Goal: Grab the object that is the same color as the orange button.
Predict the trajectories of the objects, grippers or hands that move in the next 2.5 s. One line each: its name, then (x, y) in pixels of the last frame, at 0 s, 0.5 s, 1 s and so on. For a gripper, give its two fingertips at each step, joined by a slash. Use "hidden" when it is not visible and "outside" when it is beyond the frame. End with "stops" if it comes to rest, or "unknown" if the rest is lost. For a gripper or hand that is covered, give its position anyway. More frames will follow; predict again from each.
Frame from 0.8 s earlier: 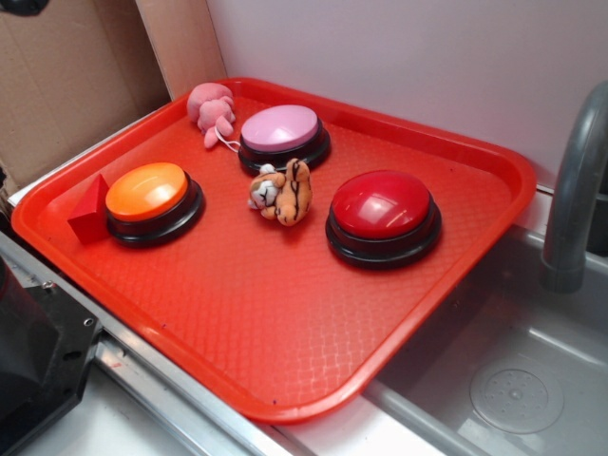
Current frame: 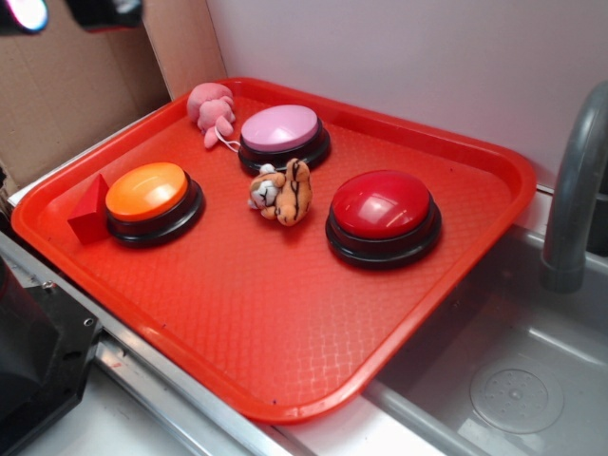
orange plush tiger: (281, 193) (283, 193) (284, 194) (294, 192) (263, 149) (174, 60)
robot's right gripper: (34, 20)/(111, 12) (162, 95)/(244, 63) (237, 180)/(296, 144) (263, 206)/(317, 173) (254, 169)/(298, 149) (184, 61)/(238, 58)

